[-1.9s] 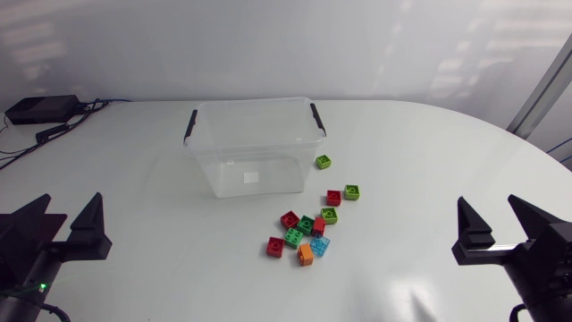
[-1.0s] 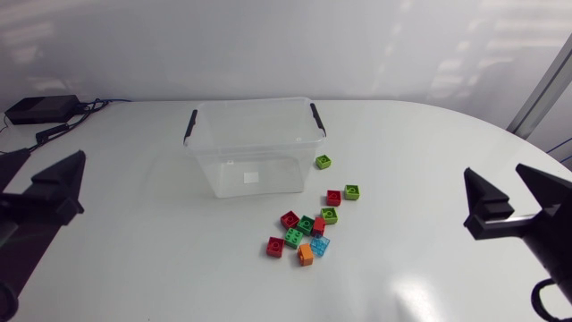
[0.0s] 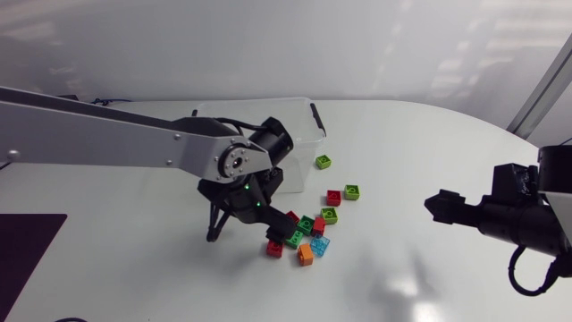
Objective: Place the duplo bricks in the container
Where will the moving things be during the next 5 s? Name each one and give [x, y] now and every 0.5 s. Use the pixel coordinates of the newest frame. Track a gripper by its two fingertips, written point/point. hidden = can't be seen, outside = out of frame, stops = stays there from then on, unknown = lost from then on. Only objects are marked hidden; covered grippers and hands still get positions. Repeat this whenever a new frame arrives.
red duplo brick: [275, 247] [273, 248] [272, 248] [270, 250] [273, 252] [275, 242] [256, 139] [248, 111] [236, 162] stops
lime green duplo brick: [352, 192] [352, 192] [352, 192] [352, 192] [352, 192] [352, 192] [352, 192] [356, 191] [360, 128] [295, 115] [272, 171]
robot's left gripper: [245, 225]/[277, 245] [259, 240]/[287, 257] [266, 244]/[285, 254] [261, 248]/[283, 265] [265, 253]/[280, 265] [261, 250]/[271, 259] [242, 147]/[255, 153] [234, 116]/[248, 119] [221, 102]/[256, 111] [228, 198]/[255, 225] [252, 217]/[274, 247]
robot's right gripper: [423, 203]/[461, 213] [423, 205]/[459, 217] [424, 204]/[461, 215] [423, 205]/[460, 216] [408, 212]/[444, 219] [360, 200]/[393, 203] [345, 193]/[373, 193] [350, 192]/[361, 192] [351, 129]/[364, 129] [287, 115]/[300, 114] [293, 100]/[326, 99]

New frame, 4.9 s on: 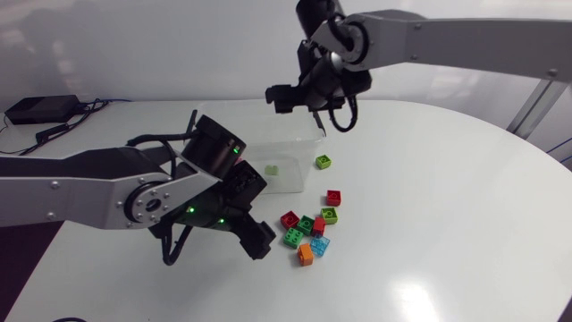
lime green duplo brick: [272, 171] hidden hidden [251, 171] [251, 171] [251, 171] [251, 171] hidden hidden hidden hidden
lime green duplo brick: [323, 162] [323, 162] [323, 162] [323, 162] [323, 162] [332, 159] [335, 159] [313, 169] [291, 180] hidden hidden
robot's left gripper: [248, 213]/[272, 243] [255, 227]/[276, 257] [253, 229]/[274, 259] [248, 230]/[269, 261] [245, 232]/[265, 263] [244, 231]/[264, 261] [247, 229]/[268, 260] [254, 234]/[274, 266] [255, 233]/[277, 263] [278, 233]/[303, 259] [268, 223]/[294, 241]
robot's right gripper: [282, 111]/[311, 110] [339, 125]/[373, 125] [328, 158]/[358, 155] [320, 174]/[346, 168] [316, 172]/[341, 165] [319, 167]/[328, 165] [345, 131]/[356, 129] [280, 90]/[292, 88] [288, 107]/[318, 103] [351, 148]/[383, 145] [368, 168]/[400, 166]

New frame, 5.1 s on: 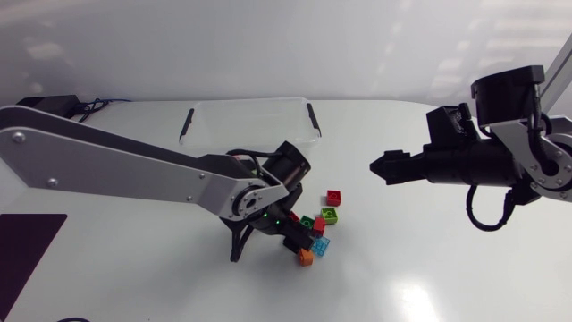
green duplo brick: hidden [297, 240] [295, 241] [279, 241] [279, 242] [285, 243] [279, 215] [262, 167] [239, 135] [226, 183] [224, 184]
translucent blue duplo brick: [319, 245] [319, 245] [319, 245] [319, 245] [319, 245] [319, 245] [319, 245] [319, 245] [321, 241] [331, 209] [333, 144]
robot's left gripper: [270, 226]/[295, 245] [275, 227]/[301, 246] [270, 231]/[296, 249] [255, 227]/[281, 246] [264, 229]/[282, 256] [271, 247]/[278, 261] [269, 247]/[275, 259] [245, 177]/[254, 187] [236, 140]/[246, 145] [229, 124]/[257, 135] [245, 166]/[273, 190]
robot's right gripper: [369, 168]/[400, 166] [375, 168]/[407, 166] [378, 169]/[410, 166] [379, 175]/[412, 171] [378, 184]/[411, 178] [362, 214]/[393, 203] [340, 247]/[368, 229] [324, 264]/[348, 243] [315, 255]/[332, 239] [337, 224]/[346, 216] [331, 141]/[342, 136]

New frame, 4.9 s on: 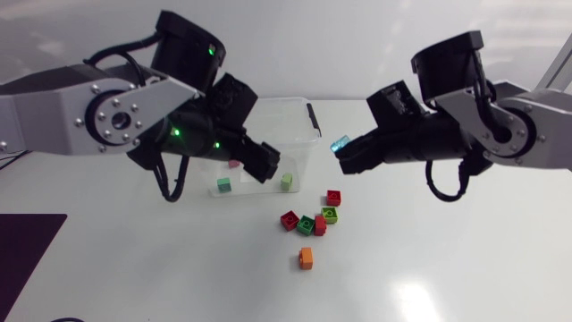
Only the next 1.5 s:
translucent blue duplo brick: [341, 146] [299, 136] hidden hidden
robot's left gripper: [249, 148]/[278, 170] [251, 199]/[273, 228] [265, 219]/[284, 248] [272, 214]/[288, 236]
robot's right gripper: [337, 155]/[348, 150] [288, 122]/[299, 118] [303, 130]/[333, 122] [350, 182]/[381, 173]

